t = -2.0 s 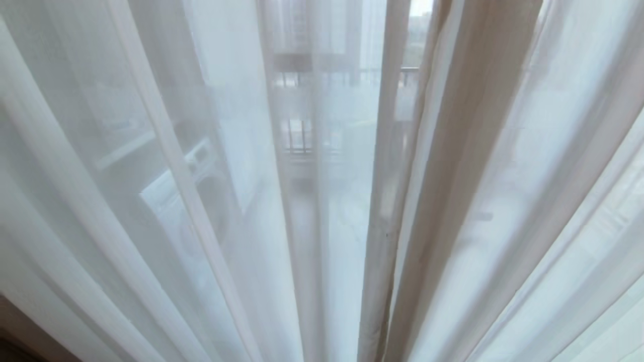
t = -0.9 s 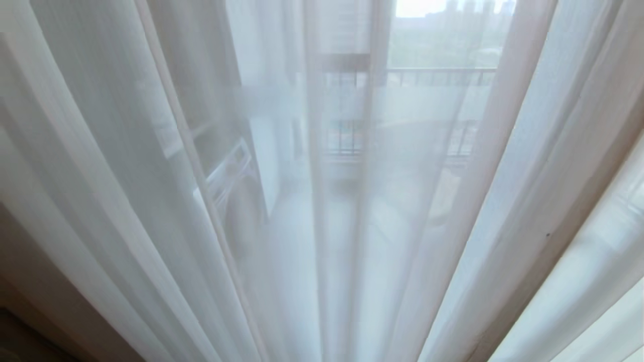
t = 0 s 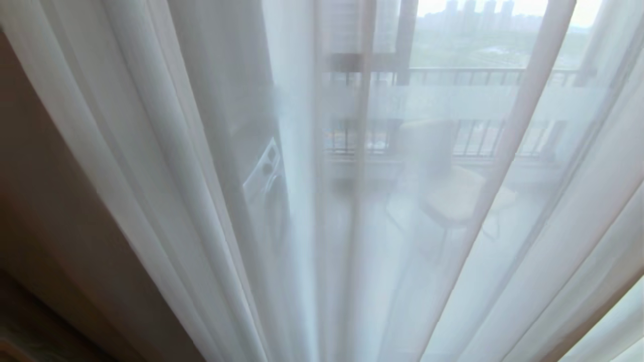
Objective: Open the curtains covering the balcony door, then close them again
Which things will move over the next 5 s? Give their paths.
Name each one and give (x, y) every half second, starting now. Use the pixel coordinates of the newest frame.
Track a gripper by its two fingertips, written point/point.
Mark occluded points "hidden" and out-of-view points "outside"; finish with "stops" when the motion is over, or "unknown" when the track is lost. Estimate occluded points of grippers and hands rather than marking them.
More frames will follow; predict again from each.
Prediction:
brown blackout curtain: (65, 246) (75, 232) (84, 218) stops

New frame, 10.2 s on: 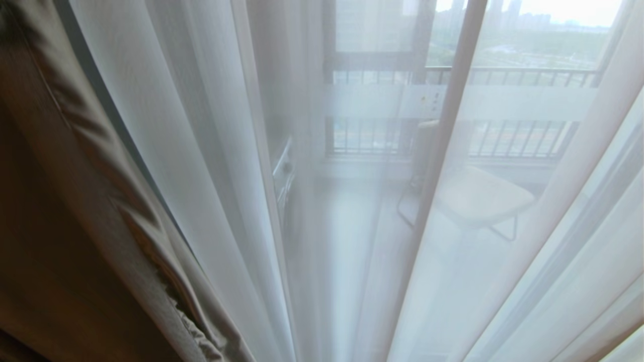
brown blackout curtain: (86, 221) (94, 213) (100, 207) (106, 202) (112, 197) (122, 193) (131, 191) (137, 189) (145, 186) (156, 183) (154, 184)
left gripper: outside outside outside outside (141, 6)/(116, 2) (171, 0)/(145, 0) (195, 1)/(169, 0) (214, 4)/(188, 1) (239, 7)/(212, 2) (279, 5)/(252, 1) outside

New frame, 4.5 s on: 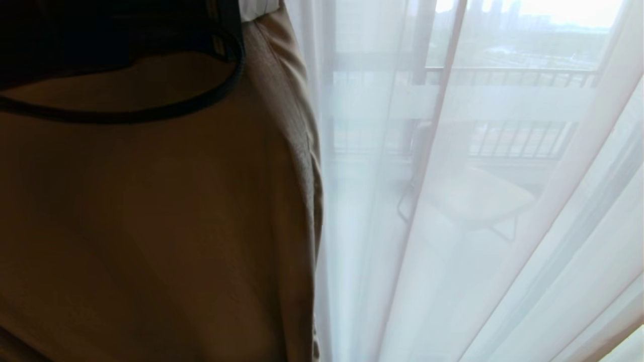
brown blackout curtain: (156, 183) (154, 184) (150, 186) (122, 202) (105, 210) (103, 207) (106, 200) (108, 192) (155, 184) (242, 173) (293, 172)

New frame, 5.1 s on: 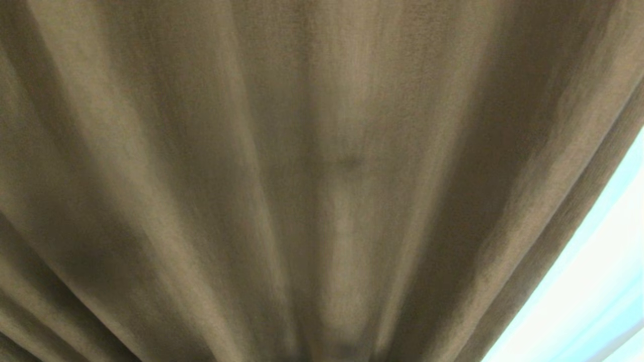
brown blackout curtain: (304, 173) (313, 177) (322, 181) stops

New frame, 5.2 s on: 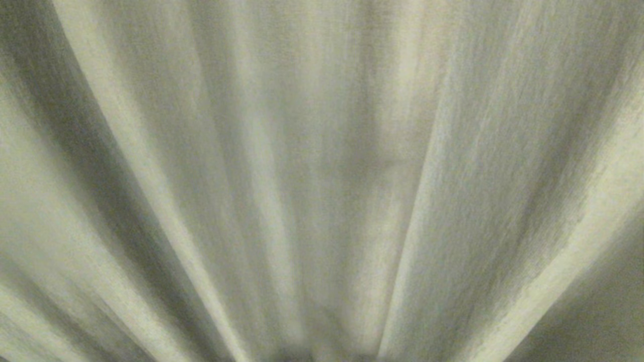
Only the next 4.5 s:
brown blackout curtain: (322, 181) (322, 181) (317, 178) (292, 172) (237, 170) (179, 179) (177, 179) (174, 180) stops
brown blackout curtain: hidden hidden (607, 317) (584, 268) (542, 203) (500, 182) (498, 182) (495, 182) stops

